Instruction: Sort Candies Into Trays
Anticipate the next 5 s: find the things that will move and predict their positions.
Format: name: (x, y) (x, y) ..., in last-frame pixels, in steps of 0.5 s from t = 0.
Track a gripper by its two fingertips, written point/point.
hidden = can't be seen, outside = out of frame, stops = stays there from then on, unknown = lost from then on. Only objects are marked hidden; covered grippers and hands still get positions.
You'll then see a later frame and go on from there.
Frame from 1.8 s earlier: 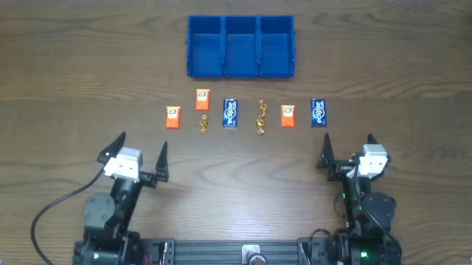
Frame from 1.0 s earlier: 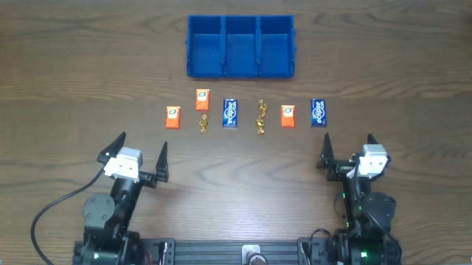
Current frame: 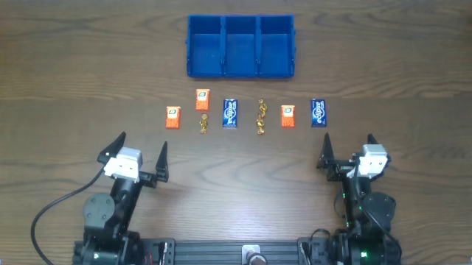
robot's left gripper: (132, 129)/(171, 142) (132, 129)/(171, 142) (132, 129)/(171, 142) (132, 129)/(171, 142) (134, 128)/(172, 139) (143, 93)/(180, 100) (158, 107)/(190, 109) (163, 112)/(190, 113) (164, 109)/(192, 110) (168, 111)/(196, 113) (168, 112)/(193, 113)

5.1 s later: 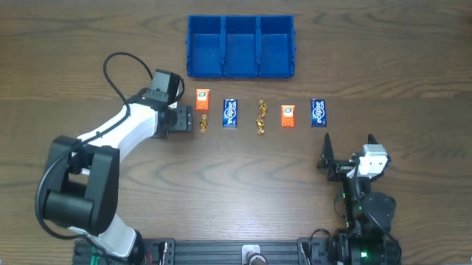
robot's left gripper: (169, 113)/(192, 114) (174, 112)/(188, 113) (176, 111)/(187, 111) (174, 71)/(186, 70) (173, 9)/(188, 9) (201, 29)/(213, 29) (201, 30)/(213, 31) (202, 33)/(214, 34) (202, 34)/(214, 34) (191, 33)/(225, 35) (184, 43)/(220, 46)

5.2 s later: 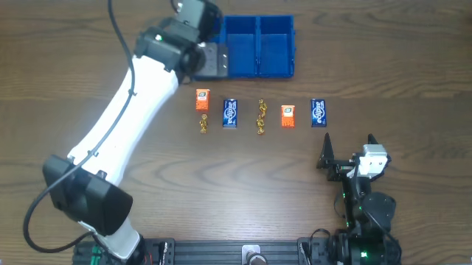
orange Tic Tac box: (203, 99) (203, 99) hidden (204, 102) (204, 102) hidden hidden hidden hidden hidden (206, 57)
robot's left gripper: (188, 52)/(226, 55) (191, 82)/(224, 81) (190, 98)/(221, 97) (196, 93)/(225, 93) (195, 93)/(222, 94) (201, 97)/(217, 97) (204, 97)/(214, 98) (210, 38)/(223, 39) (202, 31)/(214, 31) (203, 36)/(217, 36) (201, 39)/(223, 39)

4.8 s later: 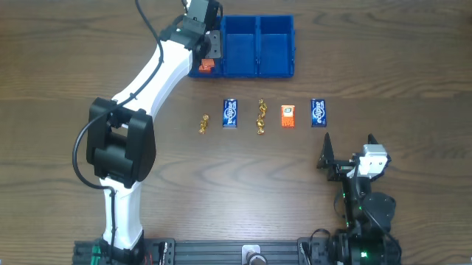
robot's left gripper: (200, 37)/(222, 38) (214, 39)/(238, 41) (274, 76)/(300, 79) (287, 110)/(308, 112) (287, 117)/(308, 119) (291, 116)/(301, 117) (290, 115)/(300, 116) (246, 34)/(259, 33) (209, 34)/(221, 32) (205, 37)/(217, 37) (208, 44)/(219, 43)

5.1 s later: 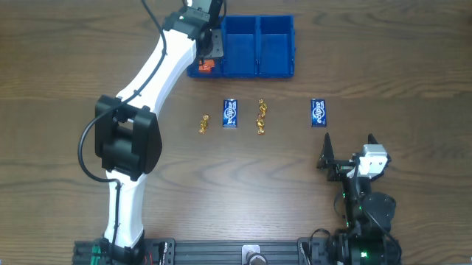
robot's left gripper: (207, 43)/(218, 43) (204, 42)/(216, 42) (198, 41)/(223, 41) (194, 41)/(227, 42) (183, 5)/(222, 6) outside (51, 109)/(110, 110) (95, 119)/(142, 125) (118, 124)/(160, 135) (121, 129)/(161, 138) (121, 129)/(161, 138)

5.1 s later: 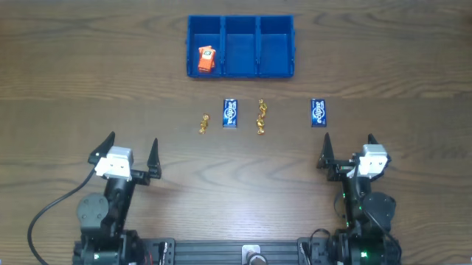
robot's right gripper: (328, 134)/(368, 134) (328, 134)/(368, 134) (332, 126)/(375, 124) (326, 75)/(367, 76) (297, 104)/(330, 103) (299, 112)/(332, 112) (298, 113)/(328, 114) (307, 112)/(320, 112) (308, 112)/(320, 112) (282, 56)/(296, 55) (240, 19)/(255, 18)

